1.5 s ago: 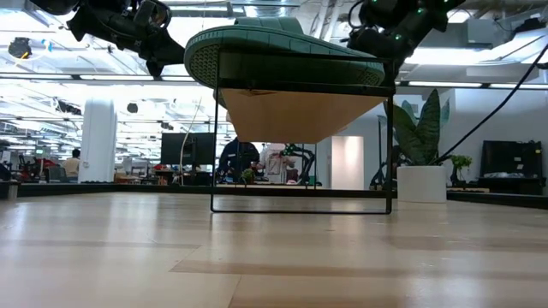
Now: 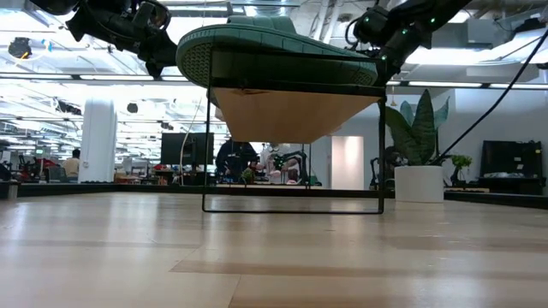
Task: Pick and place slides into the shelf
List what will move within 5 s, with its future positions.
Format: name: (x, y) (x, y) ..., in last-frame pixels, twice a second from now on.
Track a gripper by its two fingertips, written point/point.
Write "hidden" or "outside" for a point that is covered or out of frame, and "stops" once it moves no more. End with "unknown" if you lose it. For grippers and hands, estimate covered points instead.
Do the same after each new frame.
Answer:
robot's left gripper: (192, 61)/(192, 60) (182, 53)/(182, 53) (188, 41)/(188, 41) (199, 65)/(199, 65) (207, 74)/(207, 74) (205, 85)/(205, 85) (213, 92)/(213, 92) (213, 96)/(213, 96) (204, 69)/(204, 69) (205, 7)/(205, 7) outside
robot's right gripper: (340, 114)/(340, 114) (359, 55)/(359, 55) (391, 11)/(391, 11) (416, 4)/(416, 4) outside outside outside outside outside outside outside

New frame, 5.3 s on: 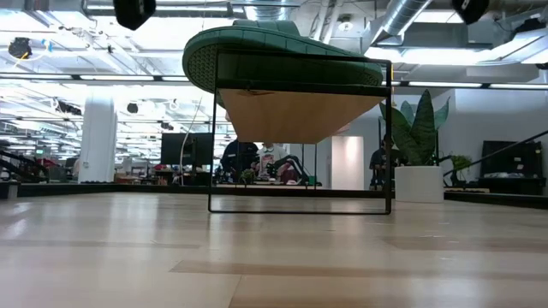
green slide sandal: (283, 60) (283, 60) (283, 60) (285, 61) (288, 64) (290, 65) stops
robot's left gripper: outside outside (227, 24)/(227, 24) (236, 36)/(236, 36) (241, 46)/(241, 46) (237, 54)/(237, 54) (235, 59)/(235, 59) (238, 53)/(238, 53) (222, 3)/(222, 3) outside outside

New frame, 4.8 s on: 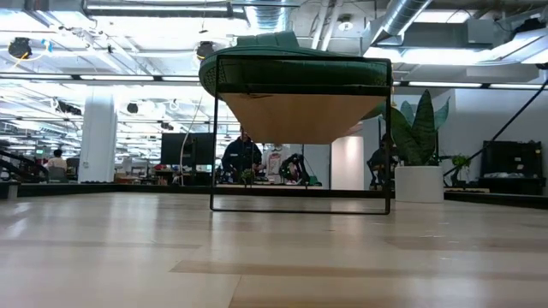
green slide sandal: (294, 68) (294, 68) (294, 68) (294, 68) (294, 68) (294, 68) (294, 68) (294, 68) (305, 69) (314, 69) (314, 68)
wooden shelf with black metal frame: (300, 127) (300, 127) (300, 127) (300, 127) (300, 127) (300, 127) (300, 127) (300, 127) (314, 126) (324, 126) (325, 126)
robot's left gripper: outside outside outside outside outside outside (261, 25)/(261, 25) (256, 40)/(256, 40) (269, 52)/(269, 52) (277, 36)/(277, 36) outside

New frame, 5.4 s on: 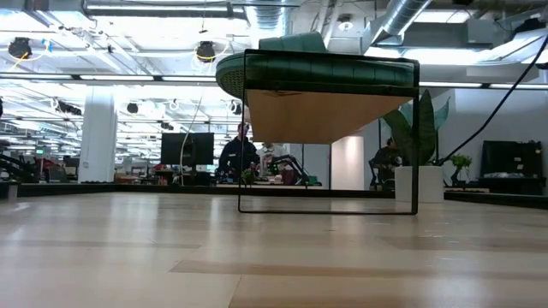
robot's left gripper: outside outside outside (110, 13)/(110, 13) (134, 61)/(134, 61) (122, 106)/(122, 106) stops
robot's right gripper: outside outside outside outside (525, 73)/(525, 73) (509, 82)/(509, 82) stops

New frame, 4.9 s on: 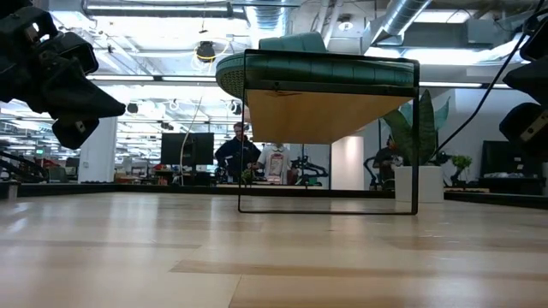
robot's left gripper: (121, 109)/(121, 109) (124, 109)/(124, 109) outside outside outside outside outside outside outside outside (22, 0)/(22, 0)
robot's right gripper: (509, 82)/(509, 82) (506, 83)/(506, 83) (466, 2)/(466, 2) outside outside outside (515, 3)/(515, 3) (504, 25)/(504, 25) (502, 19)/(502, 19) (497, 25)/(497, 25) (493, 38)/(493, 38)

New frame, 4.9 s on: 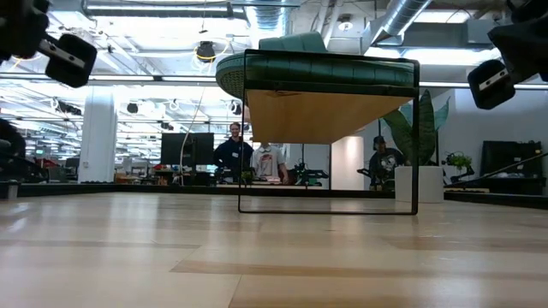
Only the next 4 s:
robot's left gripper: outside outside (22, 2)/(22, 2) stops

